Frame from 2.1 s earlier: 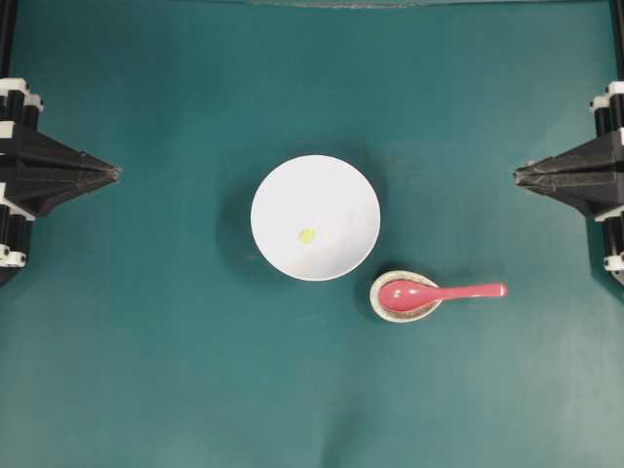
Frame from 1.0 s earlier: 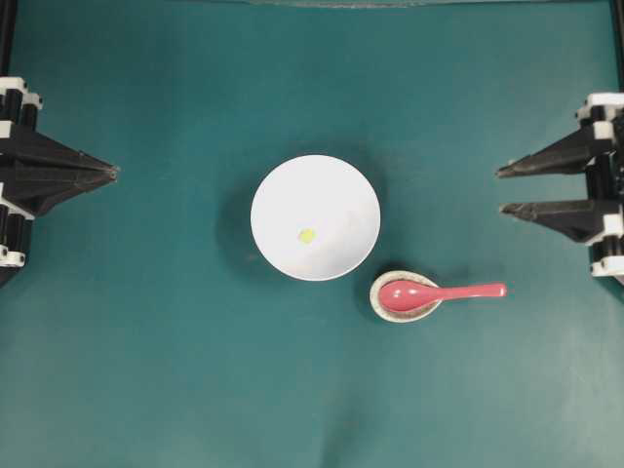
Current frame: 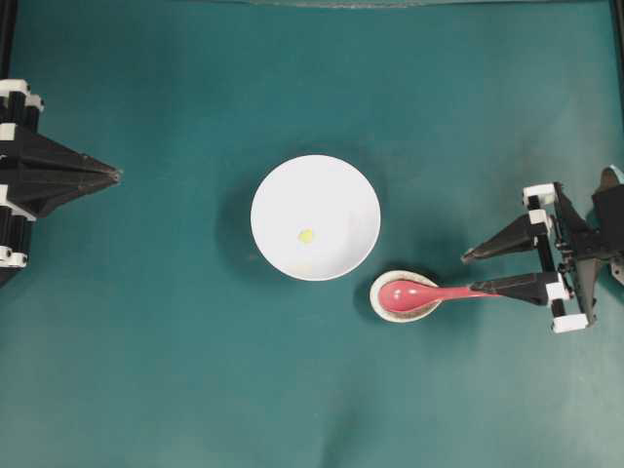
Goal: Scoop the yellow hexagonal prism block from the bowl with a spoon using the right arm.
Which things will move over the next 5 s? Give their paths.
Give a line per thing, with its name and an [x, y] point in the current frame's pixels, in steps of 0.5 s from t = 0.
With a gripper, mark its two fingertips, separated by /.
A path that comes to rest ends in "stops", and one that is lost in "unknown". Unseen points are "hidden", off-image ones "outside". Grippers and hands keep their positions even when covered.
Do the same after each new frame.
robot's right gripper: [480, 300]/[469, 246] [471, 309]/[462, 257] [462, 318]/[455, 267] [460, 313]/[455, 263] [458, 314]/[452, 265] [452, 313]/[448, 267] [451, 312]/[446, 268] [453, 313]/[448, 269] [453, 309]/[449, 275] [459, 312]/[455, 280] [458, 321]/[452, 276]

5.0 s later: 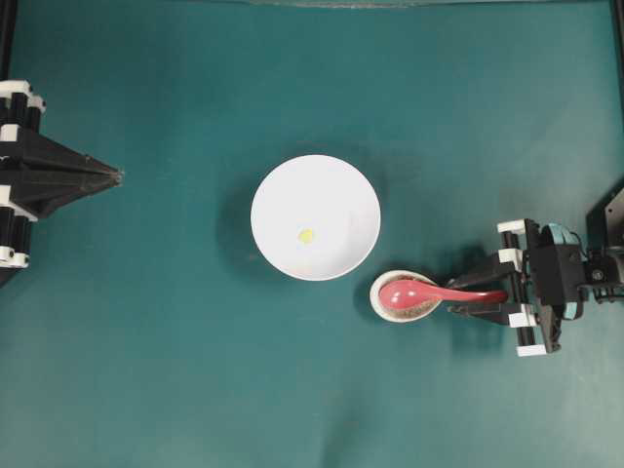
red spoon: [436, 294] [436, 293] [435, 293] [432, 290] [430, 286] [427, 282] [392, 248] [379, 237] [368, 229] [357, 220] [343, 222]
robot's right gripper: [458, 321]/[452, 276] [458, 319]/[451, 273] [456, 313]/[451, 266] [456, 311]/[451, 269] [457, 310]/[453, 275] [452, 300]/[447, 263] [423, 261]/[423, 225] [390, 236]/[394, 203] [380, 229]/[385, 197] [377, 229]/[381, 197] [361, 231]/[366, 200]

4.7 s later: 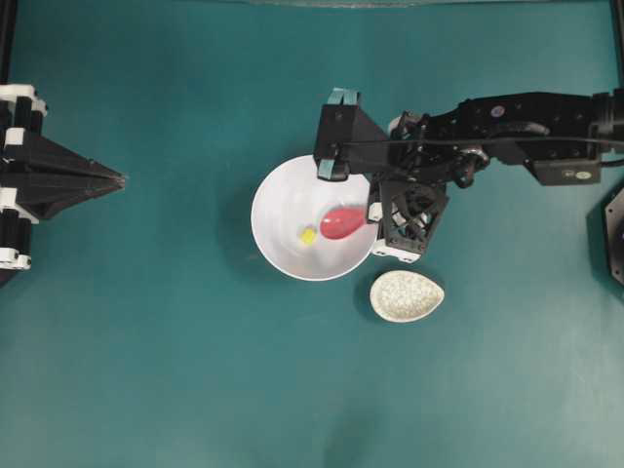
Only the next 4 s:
red spoon: [353, 220] [335, 224] [308, 216] [301, 214] [310, 205] [329, 186] [340, 175] [337, 177] [333, 180]
yellow hexagonal block: [306, 236] [296, 235] [269, 223] [270, 216] [281, 207] [298, 186] [309, 174] [306, 177] [302, 180]
robot's right gripper: [372, 229]/[377, 197] [350, 231]/[355, 199] [324, 224]/[329, 191] [317, 221]/[323, 188] [330, 214]/[337, 181] [363, 194]/[370, 160] [369, 192]/[376, 158] [369, 196]/[376, 161] unknown

